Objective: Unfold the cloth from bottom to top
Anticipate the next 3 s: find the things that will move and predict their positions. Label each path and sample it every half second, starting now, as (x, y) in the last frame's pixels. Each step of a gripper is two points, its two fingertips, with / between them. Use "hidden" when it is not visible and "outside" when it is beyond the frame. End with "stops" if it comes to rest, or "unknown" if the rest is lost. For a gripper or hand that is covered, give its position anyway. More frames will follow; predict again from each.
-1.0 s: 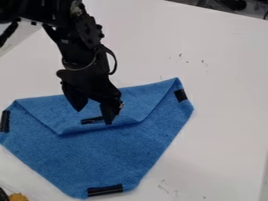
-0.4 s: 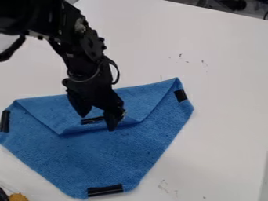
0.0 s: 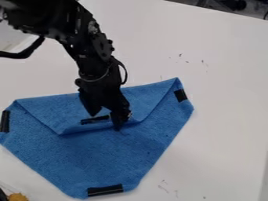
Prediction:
blue cloth: (98, 134) (98, 134) (98, 134) (98, 134) (98, 133) (102, 123) (102, 120)
black robot gripper: (93, 116)/(117, 131) (90, 116)/(113, 130) (91, 117)/(112, 131) (96, 108)/(107, 117) (103, 93)/(107, 97) (101, 71)/(104, 75) (99, 69)/(102, 73)

